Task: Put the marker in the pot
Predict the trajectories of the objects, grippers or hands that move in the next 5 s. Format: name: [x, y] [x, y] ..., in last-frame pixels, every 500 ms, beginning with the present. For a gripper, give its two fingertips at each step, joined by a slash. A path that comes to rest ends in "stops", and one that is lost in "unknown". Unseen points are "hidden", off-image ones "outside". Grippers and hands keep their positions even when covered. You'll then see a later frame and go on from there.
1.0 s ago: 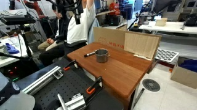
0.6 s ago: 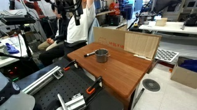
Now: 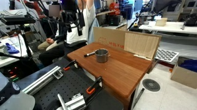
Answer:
black and white marker: [90, 54] [90, 54] [90, 54] [90, 54] [90, 54] [89, 53] [88, 51] [82, 43] [79, 37] [82, 35] [88, 41]
gripper: [80, 35]/[71, 32] [84, 50]/[77, 46] [88, 54]/[81, 50] [88, 57]/[82, 53] [90, 57]/[85, 53] [89, 55]/[87, 54] [88, 54]/[86, 53] [82, 45]/[80, 44] [79, 41]/[77, 39] [82, 38]/[81, 36] [87, 44]/[87, 42]

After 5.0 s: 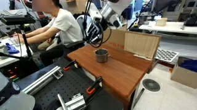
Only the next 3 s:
black and white marker: [88, 41] [92, 45] [96, 50] [99, 53] stops
gripper: [87, 44]/[87, 42] [94, 50]/[93, 47] [96, 52]/[95, 50] [99, 54]/[98, 50] [101, 54]/[99, 46] [102, 44]/[99, 36] [101, 39]/[97, 31]

